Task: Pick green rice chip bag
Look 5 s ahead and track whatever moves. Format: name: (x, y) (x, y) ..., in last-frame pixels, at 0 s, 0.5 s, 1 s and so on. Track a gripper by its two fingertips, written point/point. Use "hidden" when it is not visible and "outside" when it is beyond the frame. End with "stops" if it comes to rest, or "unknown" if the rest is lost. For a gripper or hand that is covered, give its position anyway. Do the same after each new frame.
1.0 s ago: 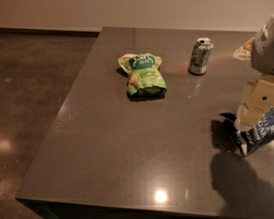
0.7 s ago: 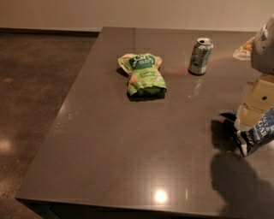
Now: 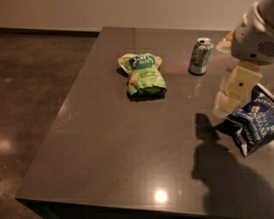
green rice chip bag: (143, 74) (143, 74) (143, 74) (143, 74) (143, 74) (144, 74) (144, 74) (144, 74) (146, 74) (147, 67) (147, 59)
robot gripper: (219, 115)/(218, 48) (191, 102)/(195, 47) (163, 92)/(175, 48) (148, 92)/(168, 54) (134, 91)/(161, 61) (125, 91)/(157, 66) (125, 91)/(157, 68) (130, 90)/(154, 71) (135, 85)/(150, 72) (139, 77)/(150, 67) (141, 71)/(151, 61)

